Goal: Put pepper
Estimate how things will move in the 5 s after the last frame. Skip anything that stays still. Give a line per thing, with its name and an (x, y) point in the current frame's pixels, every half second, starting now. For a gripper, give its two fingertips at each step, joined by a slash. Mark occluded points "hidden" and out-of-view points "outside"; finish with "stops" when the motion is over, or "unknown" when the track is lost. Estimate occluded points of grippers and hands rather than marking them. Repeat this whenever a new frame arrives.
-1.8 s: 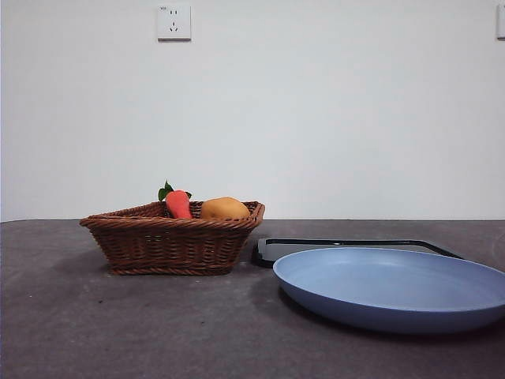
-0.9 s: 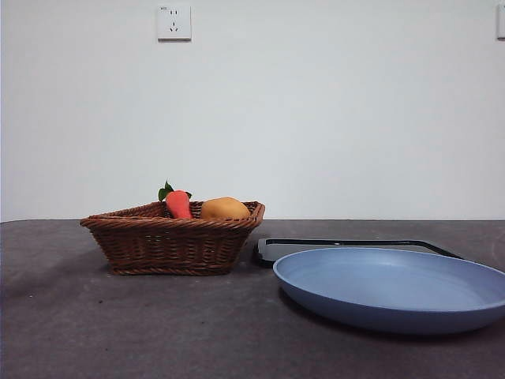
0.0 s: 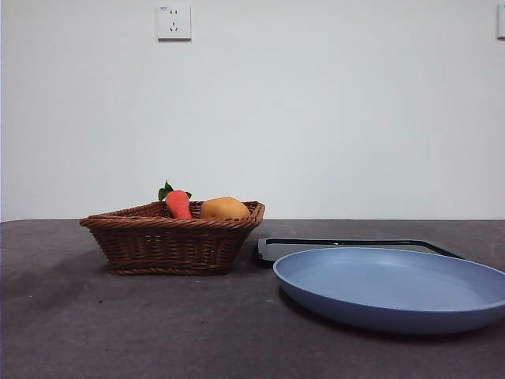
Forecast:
blue plate: (394, 289) (394, 289) (392, 289) (394, 270) (405, 183) (415, 107) (421, 97) (421, 99) (421, 99) (411, 122) (357, 172)
left gripper: outside outside outside outside (39, 63)/(72, 34) (147, 158)/(180, 149) (161, 239)/(191, 235) (150, 256)/(181, 254) (156, 254)/(175, 255) (169, 215)/(188, 218) (218, 161)/(240, 166)
right gripper: outside (487, 169)/(503, 167) (476, 233)/(488, 235) (470, 261)/(478, 266) (485, 165)/(491, 171) (502, 96)/(503, 101) outside outside outside outside (442, 167)/(450, 172)

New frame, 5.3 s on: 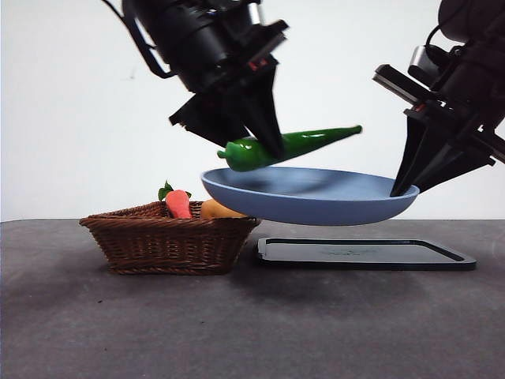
blue plate: (310, 196) (308, 191) (308, 192) (343, 150) (356, 204) (364, 233) (365, 239) stops
green pepper: (284, 147) (285, 168) (285, 177) (328, 142) (350, 198) (358, 227) (360, 234) stops
left gripper: (256, 154)/(282, 159) (255, 167)/(278, 172) (250, 157)/(276, 151) outside outside outside outside outside outside outside outside
right gripper: (392, 197)/(401, 201) (391, 191)/(402, 197) (394, 191)/(404, 198) (418, 149)/(426, 155) (419, 201)/(423, 208) (425, 233)/(431, 239) (429, 173)/(449, 184) (438, 59)/(459, 68) outside outside outside

